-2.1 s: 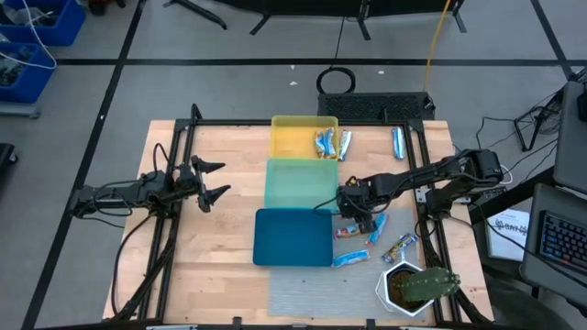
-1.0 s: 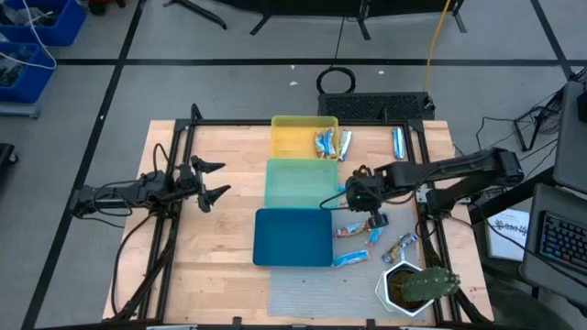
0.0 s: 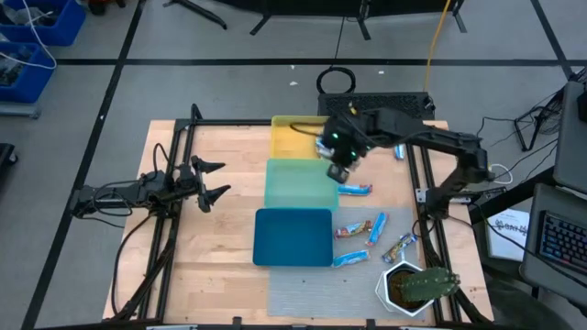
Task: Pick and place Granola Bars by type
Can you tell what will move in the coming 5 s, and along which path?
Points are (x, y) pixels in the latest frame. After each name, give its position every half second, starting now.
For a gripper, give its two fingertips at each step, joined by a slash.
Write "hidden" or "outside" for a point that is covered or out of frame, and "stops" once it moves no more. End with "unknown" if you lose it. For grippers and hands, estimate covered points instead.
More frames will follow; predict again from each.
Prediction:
blue and silver granola bar: hidden hidden (313, 115) (312, 120) (310, 128) (309, 137) stops
robot's right gripper: (333, 159)/(333, 159) (310, 133)/(310, 133) (310, 113)/(310, 113) (309, 117)/(309, 117) (310, 125)/(310, 125) (308, 137)/(308, 137) (310, 141)/(310, 141) (306, 140)/(309, 140) (304, 137)/(311, 137) (302, 119)/(309, 118) (303, 107)/(310, 100)

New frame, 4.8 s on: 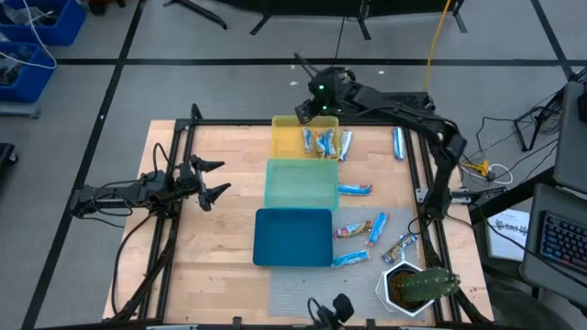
robot's right gripper: (302, 107)/(309, 103) (312, 119)/(317, 107) (340, 179)/(336, 160) (354, 225)/(345, 205) (352, 244)/(343, 226) (351, 256)/(343, 239) (350, 266)/(343, 250) (350, 266)/(343, 253) (346, 263)/(344, 258) (352, 262)/(352, 262) (368, 252)/(368, 252)

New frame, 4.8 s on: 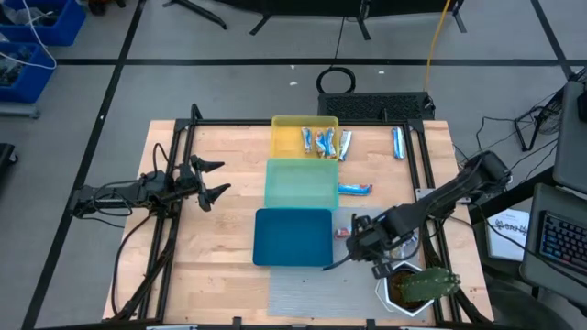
light blue granola bar: hidden hidden (376, 233) (363, 208) (329, 165) (301, 125) (296, 113) (297, 120) (298, 130) (299, 136) (300, 139)
robot's right gripper: (362, 256)/(362, 256) (372, 247)/(372, 247) (375, 241)/(375, 241) (356, 209)/(356, 209) (320, 161)/(320, 161) (297, 116)/(297, 116) (293, 102)/(293, 102) (297, 114)/(297, 114) (296, 127)/(296, 127) (300, 138)/(300, 138) (297, 137)/(298, 137)

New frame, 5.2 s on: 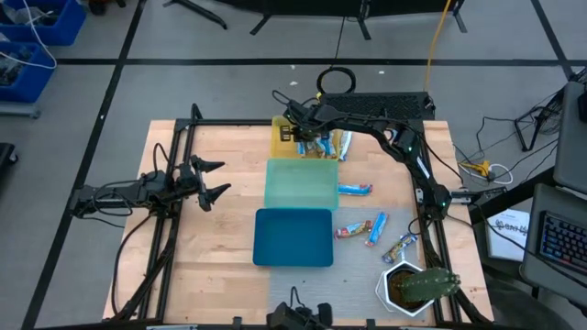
robot's right gripper: (297, 138)/(299, 138) (295, 136)/(302, 136) (299, 123)/(306, 122) (312, 109)/(320, 106) (354, 124)/(369, 122) (374, 139)/(389, 138) (386, 143)/(400, 142) (390, 149)/(404, 149) (392, 150)/(405, 149) (393, 149)/(404, 149) (395, 152)/(400, 151)

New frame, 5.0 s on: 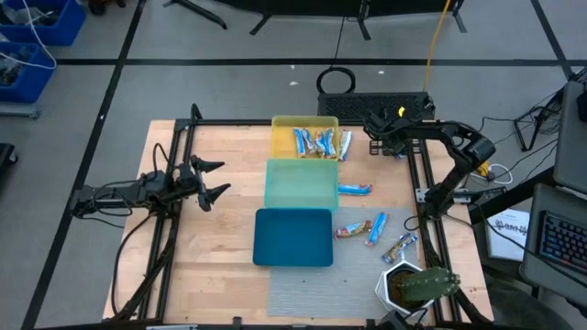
blue and white granola bar: (396, 143) hidden hidden hidden (372, 135) hidden hidden (324, 188) stops
robot's right gripper: (395, 152)/(400, 151) (393, 152)/(393, 152) (388, 142)/(388, 142) (385, 144)/(385, 144) (367, 147)/(367, 147) (324, 176)/(324, 176) (321, 189)/(321, 189) (329, 194)/(329, 194) (329, 196)/(332, 196) (328, 187)/(338, 185) (339, 176)/(347, 167)

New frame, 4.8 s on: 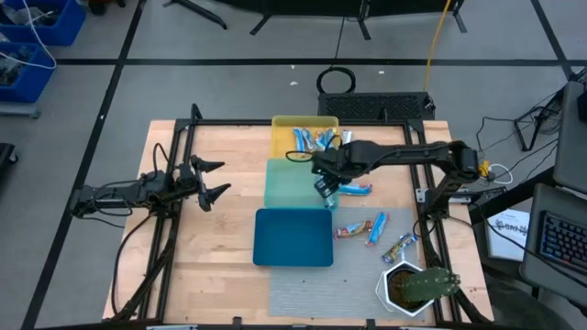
robot's right gripper: (333, 182)/(342, 174) (358, 180)/(362, 166) (394, 202)/(386, 182) (418, 226)/(403, 209) (409, 238)/(395, 221) (407, 240)/(393, 223) (401, 245)/(391, 227) (407, 247)/(398, 228) stops

